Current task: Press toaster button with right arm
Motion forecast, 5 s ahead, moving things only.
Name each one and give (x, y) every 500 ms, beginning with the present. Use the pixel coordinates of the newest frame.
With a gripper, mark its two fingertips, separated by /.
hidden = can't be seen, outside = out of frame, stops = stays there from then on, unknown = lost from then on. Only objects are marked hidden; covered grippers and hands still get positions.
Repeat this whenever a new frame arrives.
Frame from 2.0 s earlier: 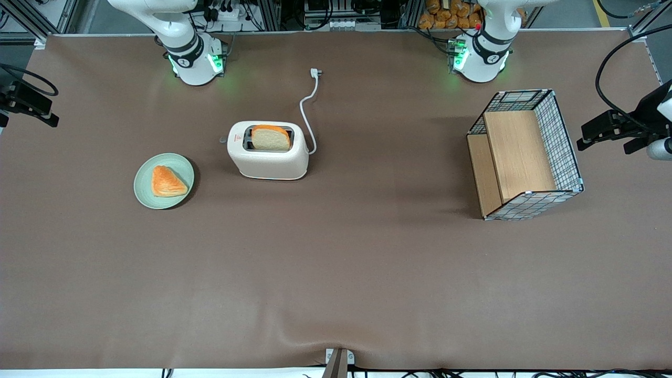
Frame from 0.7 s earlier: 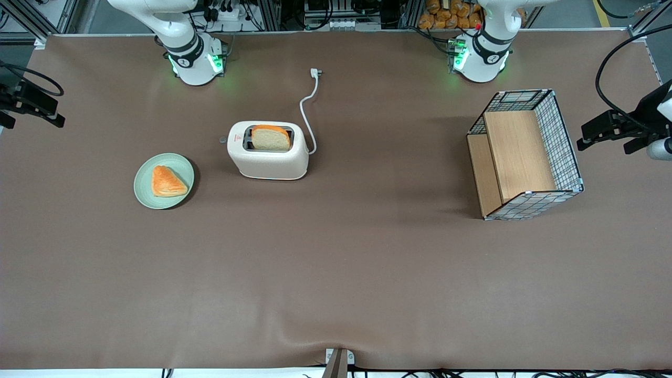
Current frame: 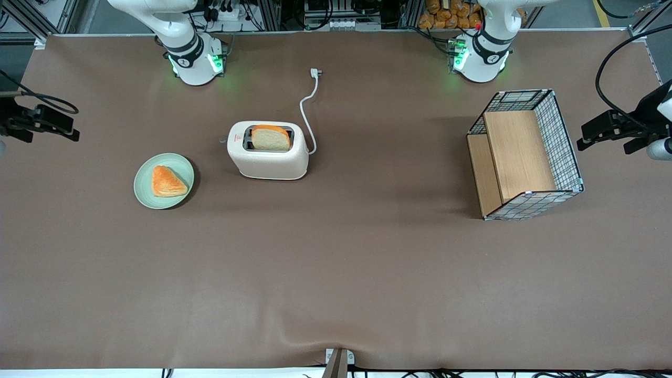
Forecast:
gripper: (35, 139)/(78, 137) (58, 138)/(93, 136) (113, 136)/(116, 136) (162, 133)/(163, 133) (195, 133)/(196, 133) (207, 136)/(208, 136) (216, 139)/(216, 139) (218, 139)/(218, 139) (222, 142)/(222, 142) stops

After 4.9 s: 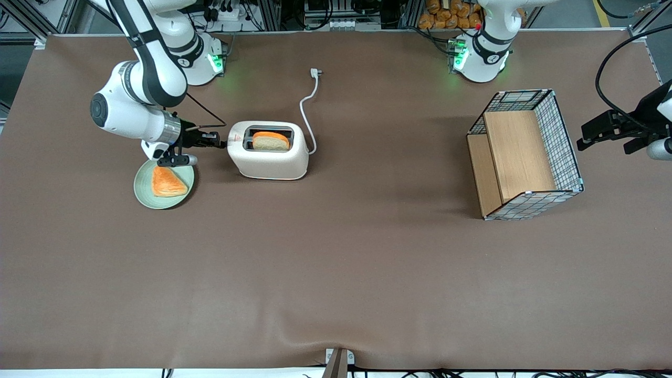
gripper: (223, 145)/(223, 145) (224, 147)/(225, 147) (226, 148)/(226, 148) (227, 151)/(227, 151) (227, 151)/(227, 151) (227, 151)/(227, 151) (227, 151)/(227, 151) (227, 151)/(227, 151) (227, 151)/(227, 151) (221, 152)/(221, 152) (201, 158)/(206, 155)

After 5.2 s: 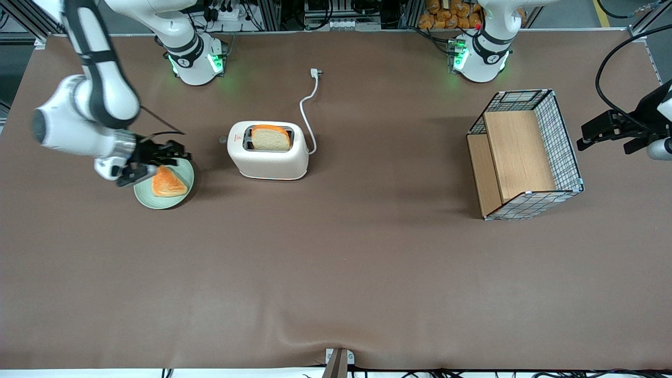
gripper: (178, 163)/(190, 157) (108, 170)/(133, 159) (30, 160)/(67, 145) (8, 139)/(49, 136) (15, 119)/(56, 121) (36, 118)/(78, 118) (18, 117)/(63, 120) stops

